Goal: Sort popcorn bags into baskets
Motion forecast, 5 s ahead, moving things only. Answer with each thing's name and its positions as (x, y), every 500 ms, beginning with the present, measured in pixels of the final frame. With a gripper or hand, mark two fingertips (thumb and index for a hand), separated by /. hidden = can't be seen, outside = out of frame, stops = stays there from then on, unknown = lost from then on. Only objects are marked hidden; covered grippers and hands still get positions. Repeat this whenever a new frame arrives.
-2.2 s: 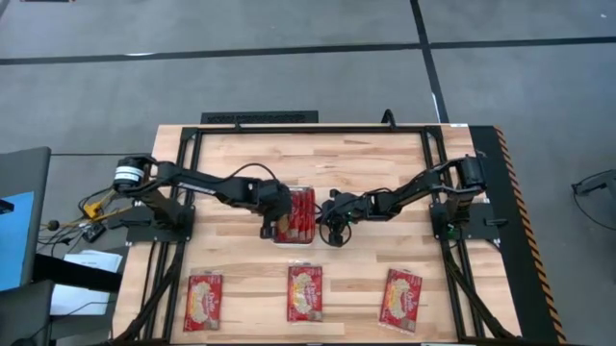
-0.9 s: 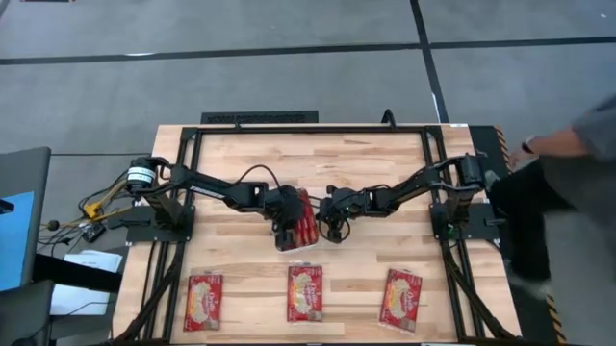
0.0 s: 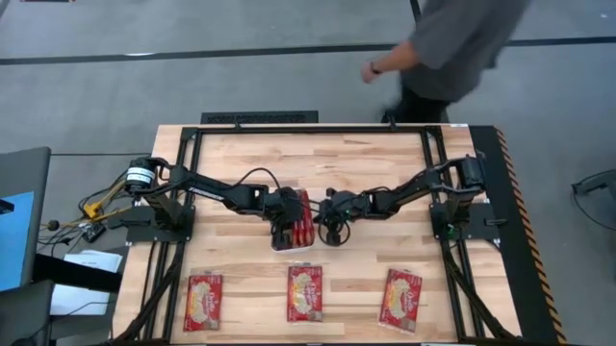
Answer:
hand on the left: outside outside outside (143, 2)/(139, 5) (162, 22)/(159, 28) (191, 32)/(189, 41) (218, 27)/(216, 35) (224, 36)/(220, 43) (211, 47)/(208, 55) (213, 53)/(211, 62) (216, 40)/(214, 48)
hand on the right: (363, 74)/(367, 83) (342, 85)/(350, 92) (240, 67)/(248, 74) (220, 48)/(226, 55) (243, 26)/(249, 32) (261, 18)/(268, 28) (284, 19)/(292, 35) outside (304, 21)/(314, 32) (275, 32)/(286, 48) outside
robot's left gripper: (299, 221)/(299, 221) (295, 217)/(295, 217) (293, 216)/(293, 217) (291, 216)/(291, 217) (293, 219)/(293, 219) (293, 217)/(293, 217) (284, 212)/(284, 212) (272, 201)/(273, 201) (263, 203)/(264, 207) stops
robot's right gripper: (310, 225)/(310, 225) (310, 231)/(310, 231) (309, 233)/(309, 233) (316, 232)/(316, 231) (318, 229)/(318, 229) (322, 229)/(322, 229) (330, 219)/(330, 218) (340, 220)/(340, 219) (342, 220)/(342, 220) stops

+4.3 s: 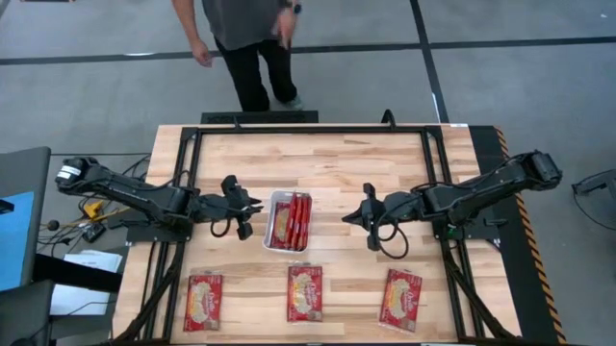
red popcorn bag: (400, 301) (400, 301) (400, 301) (400, 301) (400, 301) (400, 301) (400, 301) (400, 301) (400, 297) (395, 280) (389, 271)
hand on the left: (212, 59)/(210, 67) (215, 46)/(213, 54) (218, 33)/(216, 40) (204, 14)/(202, 23) (176, 2)/(172, 6) outside outside outside outside outside outside
hand on the right: (275, 32)/(286, 48) outside outside outside (284, 9)/(291, 13) (181, 51)/(188, 57) (108, 71)/(118, 78) (57, 65)/(75, 71) (13, 62)/(29, 65) outside outside
robot's right gripper: (342, 221)/(342, 220) (343, 223)/(343, 222) (345, 226)/(345, 225) (340, 239)/(340, 237) (350, 233)/(350, 232) (370, 242)/(371, 236) (390, 257)/(395, 248) (394, 263)/(399, 254) (395, 280)/(399, 270) (386, 251)/(387, 250) (379, 236)/(379, 235)

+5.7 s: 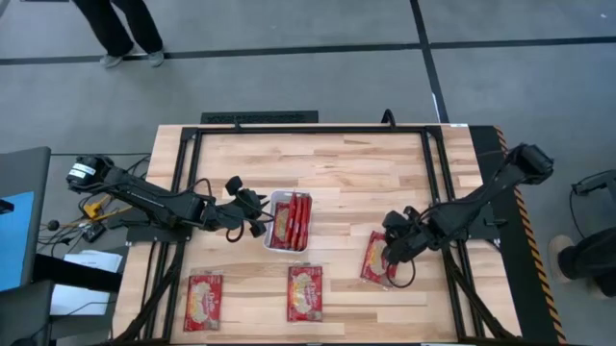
red popcorn bag: (381, 259) (379, 254) (377, 249) (375, 244) (376, 244) (372, 239) (365, 234) (364, 234) (356, 228) (336, 201) (313, 186)
robot's left gripper: (269, 196)/(271, 200) (269, 196)/(271, 200) (269, 199)/(272, 203) (269, 200)/(271, 204) (266, 203)/(269, 207) (267, 203)/(269, 207) (269, 207)/(271, 211) (268, 205)/(270, 209) (271, 205)/(273, 209) (281, 198)/(285, 208) (292, 193)/(297, 211)
robot's right gripper: (381, 240)/(384, 233) (381, 249)/(385, 241) (381, 241)/(382, 241) (384, 230)/(387, 226) (388, 252)/(399, 248) (381, 232)/(388, 230) (378, 224)/(381, 223) (373, 232)/(381, 227) (370, 231)/(370, 231) (353, 200)/(354, 200) (333, 186)/(333, 186)

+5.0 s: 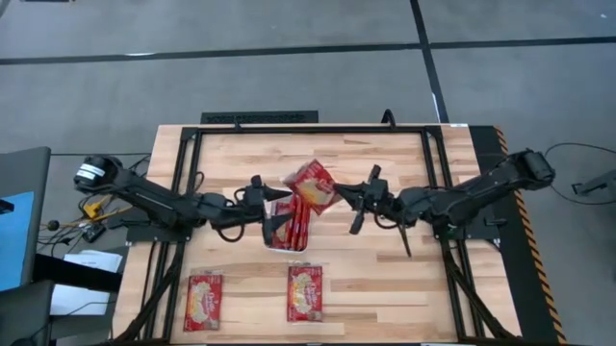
red popcorn bag: (313, 186) (301, 192) (296, 196) (289, 203) (282, 211) (277, 215) (280, 208) (291, 189) (304, 175) (302, 181) (299, 186)
robot's left gripper: (292, 193)/(297, 211) (299, 187)/(304, 199) (298, 201)/(298, 202) (276, 212)/(276, 213) (273, 219)/(273, 219) (272, 222)/(272, 222) (271, 217)/(270, 220) (251, 188)/(253, 194) (276, 184)/(279, 193) (291, 185)/(294, 203) (295, 186)/(298, 203)
robot's right gripper: (333, 186)/(333, 186) (321, 190)/(321, 190) (323, 197)/(326, 189) (324, 215)/(325, 212) (300, 209)/(298, 212) (290, 211)/(288, 213) (290, 203)/(290, 203) (303, 182)/(303, 182) (317, 172)/(317, 172) (315, 181)/(315, 181) (316, 181)/(316, 181)

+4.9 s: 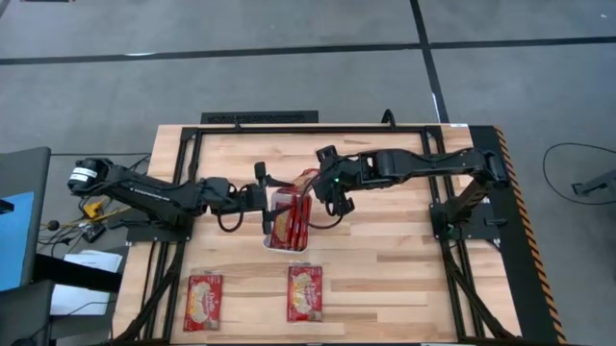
red popcorn bag: (299, 186) (299, 185) (285, 187) (277, 190) (276, 196) (276, 197) (276, 197) (277, 207) (281, 215) (283, 217) (281, 222)
robot's left gripper: (295, 184)/(298, 203) (296, 185)/(296, 187) (284, 186)/(284, 186) (259, 200)/(259, 200) (266, 207)/(266, 208) (264, 204)/(265, 206) (238, 200)/(246, 209) (249, 196)/(255, 204) (266, 200)/(272, 207) (282, 212)/(286, 219) (283, 213)/(288, 220)
robot's right gripper: (316, 182)/(316, 181) (313, 182)/(313, 181) (311, 175)/(309, 168) (295, 181)/(292, 171) (291, 196)/(286, 187) (285, 194)/(285, 193) (289, 195)/(289, 195) (279, 205)/(279, 205) (288, 212)/(287, 211) (294, 217)/(293, 217) (290, 223)/(285, 221)

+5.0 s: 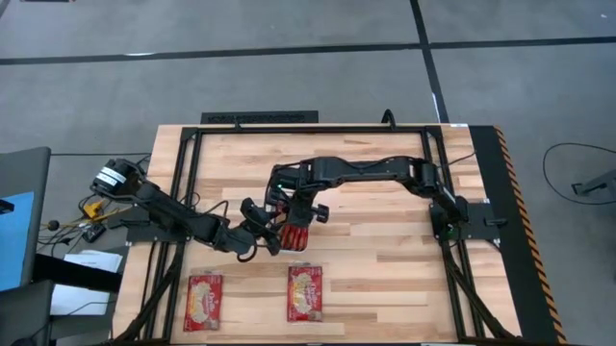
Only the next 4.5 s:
red popcorn bag: (203, 302) (203, 302) (203, 302) (203, 302) (203, 305) (201, 315) (205, 317) (226, 295) (243, 277) (243, 277)
robot's left gripper: (283, 213)/(288, 220) (282, 212)/(286, 219) (263, 209)/(267, 216) (242, 251)/(244, 258) (219, 276)/(224, 281) (214, 299)/(220, 303) (207, 301)/(212, 305) (230, 273)/(230, 273) (232, 265)/(232, 265) (238, 282)/(241, 289)
robot's right gripper: (290, 223)/(285, 221) (290, 212)/(281, 207) (309, 192)/(307, 189) (322, 186)/(322, 186) (329, 186)/(329, 185) (325, 198)/(325, 196) (318, 193)/(318, 191) (319, 192)/(319, 190) (305, 209)/(305, 204) (308, 207)/(309, 196)

